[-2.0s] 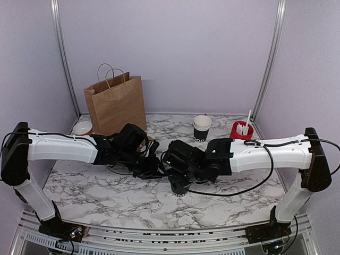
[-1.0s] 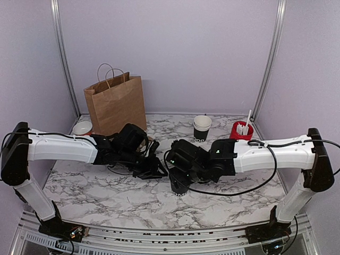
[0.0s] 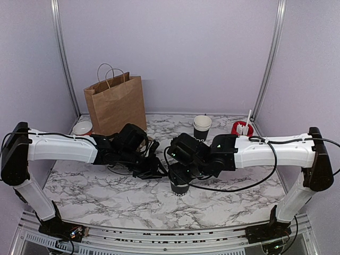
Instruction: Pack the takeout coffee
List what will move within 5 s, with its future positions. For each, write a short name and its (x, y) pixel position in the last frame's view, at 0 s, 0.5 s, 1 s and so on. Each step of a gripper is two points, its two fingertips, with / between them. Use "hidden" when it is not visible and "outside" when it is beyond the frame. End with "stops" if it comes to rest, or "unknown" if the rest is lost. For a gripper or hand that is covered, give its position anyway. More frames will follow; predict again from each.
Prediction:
robot's left gripper: (162, 176)/(167, 175) (162, 176)/(167, 175) (162, 176)/(167, 175) (162, 176)/(167, 175) (165, 176)/(170, 175) (166, 174)/(170, 173) (167, 173)/(170, 173) (169, 173)/(171, 173) stops
robot's right gripper: (172, 174)/(189, 168) (174, 175)/(190, 168) (174, 175)/(190, 169) (172, 175)/(189, 169) (172, 176)/(189, 169) (172, 176)/(189, 169) (171, 176)/(188, 170) (172, 177)/(190, 171) (170, 177)/(189, 171) (172, 179)/(192, 174) (172, 179)/(193, 175)

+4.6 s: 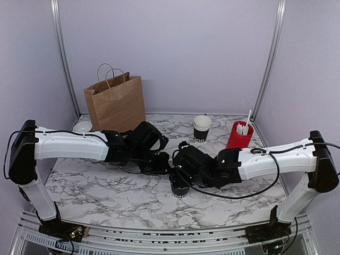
robot's left gripper: (171, 173)/(171, 173) (171, 173)/(171, 173) (171, 173)/(171, 173) (172, 173)/(172, 173) (174, 175)/(174, 175) (174, 174)/(174, 174) (170, 172)/(171, 172) (160, 173)/(163, 173) (167, 175)/(170, 173) (170, 174)/(172, 173) (171, 173)/(172, 172)
robot's right gripper: (172, 179)/(192, 174) (172, 179)/(193, 175) (173, 179)/(194, 175) (173, 178)/(194, 174) (175, 179)/(195, 175) (176, 179)/(194, 176) (173, 177)/(192, 175) (173, 174)/(193, 173) (173, 174)/(192, 173) (174, 174)/(193, 172) (175, 172)/(194, 171)

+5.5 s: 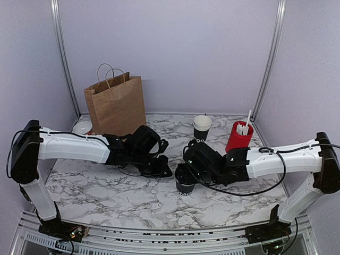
black lidded coffee cup: (185, 180) (184, 181) (183, 181) (182, 181) (182, 181) (182, 180) (184, 176) (188, 169) (186, 165) stops
robot's left gripper: (170, 175)/(171, 175) (165, 179)/(166, 179) (164, 176)/(165, 176) (164, 175)/(165, 175) (162, 174)/(164, 174) (163, 173)/(164, 173) (164, 173)/(168, 173) (164, 174)/(168, 173) (169, 173)/(174, 173) (166, 168)/(174, 166) (170, 169)/(177, 166)
robot's right gripper: (177, 173)/(197, 172) (178, 174)/(198, 172) (175, 174)/(196, 171) (174, 175)/(195, 169) (174, 176)/(194, 169) (174, 176)/(191, 170) (177, 167)/(192, 163) (190, 163)/(206, 162) (196, 150)/(212, 152) (184, 143)/(199, 145) (174, 149)/(189, 149)

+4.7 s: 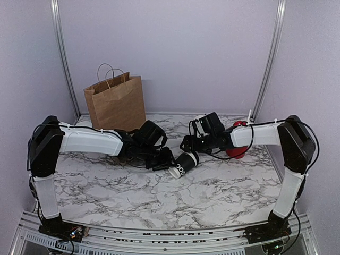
black lidded coffee cup: (184, 165) (185, 168) (185, 170) (189, 172) (192, 172) (194, 173) (194, 172) (192, 169) (183, 165) (180, 157) (184, 150)
robot's left gripper: (169, 167)/(176, 165) (171, 167)/(176, 165) (167, 170)/(172, 169) (168, 183)/(176, 179) (178, 182)/(184, 178) (179, 179)/(184, 175) (179, 176)/(183, 173) (179, 175)/(183, 173) (174, 179)/(177, 177) (167, 179)/(170, 177) (163, 147)/(171, 142)
robot's right gripper: (180, 147)/(195, 148) (172, 150)/(187, 151) (171, 150)/(187, 150) (178, 150)/(193, 149) (180, 158)/(195, 159) (192, 152)/(209, 153) (192, 163)/(208, 164) (186, 158)/(203, 158) (170, 159)/(188, 157) (159, 161)/(177, 159) (193, 153)/(209, 155)

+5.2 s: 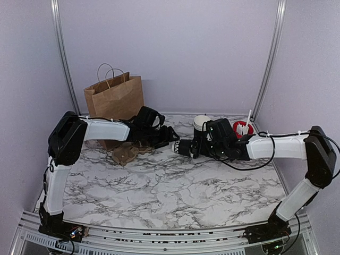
black lidded coffee cup: (185, 148) (188, 144) (189, 142) (187, 146) (192, 147) (192, 146) (191, 144) (192, 145) (191, 148) (186, 151) hidden
robot's left gripper: (168, 144)/(179, 139) (175, 143)/(184, 138) (177, 143)/(182, 140) (175, 151)/(179, 148) (178, 163)/(182, 161) (174, 162)/(178, 159) (169, 158)/(172, 155) (167, 158)/(170, 156) (165, 155)/(168, 152) (162, 157)/(166, 154) (144, 148)/(147, 145)
robot's right gripper: (190, 145)/(206, 150) (191, 142)/(206, 146) (191, 135)/(202, 138) (190, 138)/(197, 138) (180, 141)/(188, 139) (199, 135)/(214, 135) (198, 135)/(207, 136) (201, 134)/(203, 134) (200, 137)/(201, 137) (189, 136)/(190, 136) (181, 147)/(183, 144)

